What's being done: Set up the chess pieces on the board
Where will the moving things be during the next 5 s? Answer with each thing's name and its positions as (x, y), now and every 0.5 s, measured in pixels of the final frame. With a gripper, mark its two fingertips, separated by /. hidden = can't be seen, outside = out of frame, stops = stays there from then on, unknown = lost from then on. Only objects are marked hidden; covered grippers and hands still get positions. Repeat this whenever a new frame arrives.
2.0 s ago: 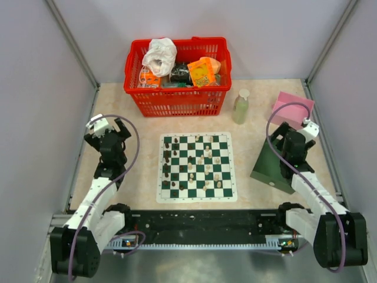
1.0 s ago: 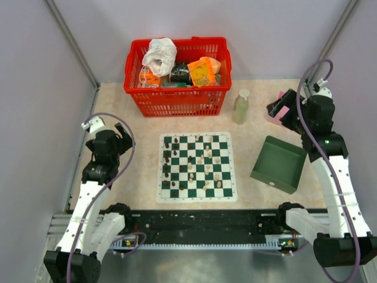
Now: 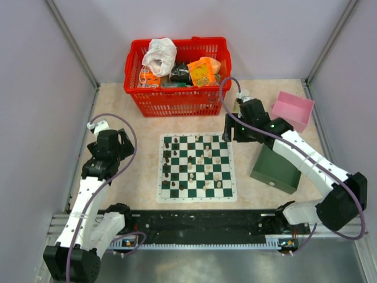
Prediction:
robot's right gripper: (224, 137)/(239, 137) (215, 145)/(227, 144) (213, 160)/(224, 158) (210, 168)/(222, 166) (205, 156)/(216, 153) (202, 155)/(214, 152) (206, 135)/(218, 135) (196, 135)/(206, 134) (194, 136)/(202, 136) stops

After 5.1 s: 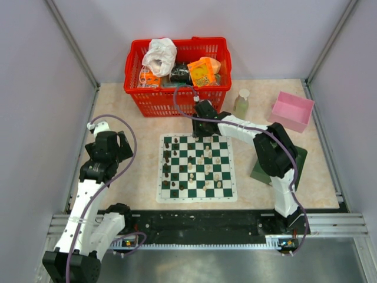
robot's right gripper: (194, 135)/(200, 135) (195, 135)/(200, 134) (195, 135)/(200, 135) (196, 136)/(200, 136) (199, 133)/(201, 133) (226, 127)/(228, 127) (226, 136)/(228, 136) (224, 135)/(226, 135) stops

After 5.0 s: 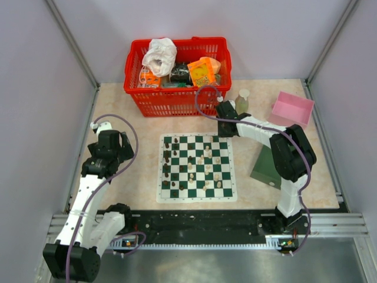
robot's right gripper: (221, 135)/(224, 135) (222, 135)/(224, 135) (222, 136)/(224, 136) (220, 137)/(226, 137) (220, 131)/(230, 130) (214, 151)/(224, 150) (215, 159)/(221, 159) (217, 160)/(219, 160) (223, 147)/(225, 147) (225, 142)/(227, 142) (224, 144)/(226, 144)

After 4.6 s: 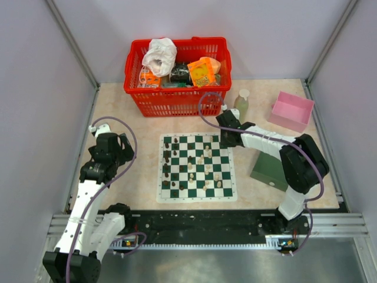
robot's right gripper: (225, 143)/(227, 143) (224, 144)/(226, 144) (221, 144)/(226, 144) (219, 137)/(230, 137) (213, 149)/(225, 148) (215, 168)/(226, 167) (217, 181)/(226, 179) (217, 184)/(224, 182) (216, 182)/(220, 182) (219, 182)/(221, 182) (222, 168)/(224, 168)

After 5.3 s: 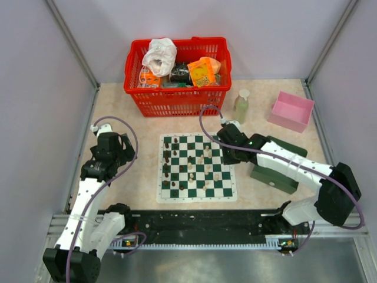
robot's right gripper: (225, 160)/(227, 160) (227, 152)/(229, 152) (224, 149)/(226, 149) (224, 148)/(226, 148) (224, 148)/(226, 148) (223, 148)/(225, 148) (223, 148)/(226, 148) (224, 149)/(226, 148) (222, 149)/(227, 149) (224, 142)/(231, 142) (232, 163)/(234, 163)

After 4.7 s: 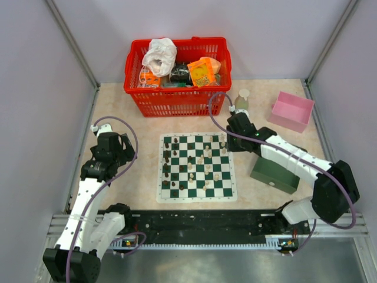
robot's right gripper: (229, 147)/(233, 146) (230, 164)/(231, 164) (229, 166)/(230, 166) (231, 165)/(232, 165) (232, 166)/(235, 166) (226, 153)/(234, 153) (214, 160)/(227, 159) (192, 158)/(202, 155) (189, 165)/(197, 162) stops

